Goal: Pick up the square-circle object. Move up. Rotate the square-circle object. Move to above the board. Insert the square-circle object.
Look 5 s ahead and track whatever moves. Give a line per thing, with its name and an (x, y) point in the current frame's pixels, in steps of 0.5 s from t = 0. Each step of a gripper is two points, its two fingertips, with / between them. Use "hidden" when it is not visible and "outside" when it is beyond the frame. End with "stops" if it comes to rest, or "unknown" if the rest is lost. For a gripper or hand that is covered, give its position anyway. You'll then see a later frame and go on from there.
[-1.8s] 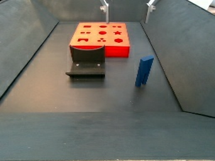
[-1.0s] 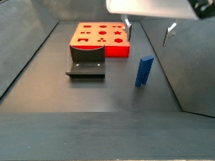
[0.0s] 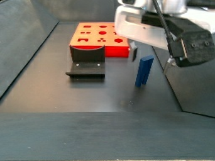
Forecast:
blue two-pronged square-circle peg: (144, 71) (144, 71) (144, 71) (144, 71) (146, 72) (148, 72) (147, 68) (145, 52) (139, 31) (136, 12) (137, 10)
gripper: (135, 61)/(163, 71) (139, 62)/(164, 75) (139, 63)/(160, 77) (139, 62)/(159, 77) (144, 66)/(154, 73) (146, 66)/(156, 72) (146, 63)/(155, 69) (150, 52)/(160, 58) (138, 26)/(147, 31) (136, 3)/(145, 7) outside

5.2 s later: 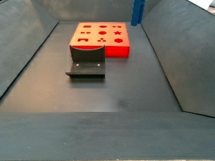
blue two-pronged square-circle peg: (138, 9) (139, 9) (140, 13) (141, 16) (141, 23) (138, 38) (135, 54) (134, 57) stops
gripper: outside outside outside outside (133, 19)/(146, 19) (130, 37)/(142, 37) (129, 50)/(139, 50) (121, 49)/(145, 49) (123, 32)/(150, 32) (124, 31)/(150, 35) (126, 29)/(149, 37)

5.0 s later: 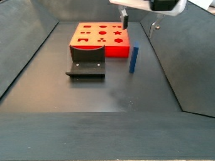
blue two-pronged square-circle peg: (134, 57) (134, 57) (134, 57) (134, 57) (134, 56) (134, 50) (137, 32) (139, 18) hidden hidden hidden
gripper: (126, 29)/(149, 37) (129, 28)/(146, 38) (133, 27)/(142, 39) (134, 32)/(139, 43) (132, 45)/(137, 57) (133, 47)/(135, 53) (136, 29)/(138, 34) (139, 8)/(141, 12) outside outside outside

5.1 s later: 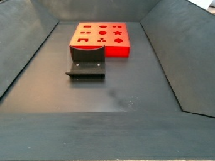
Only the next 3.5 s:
blue two-pronged square-circle peg: hidden hidden hidden hidden hidden (116, 2) (120, 12) (118, 14)
gripper: outside outside outside outside outside (111, 1)/(120, 0) (115, 12)/(123, 12) (114, 14)/(122, 14)

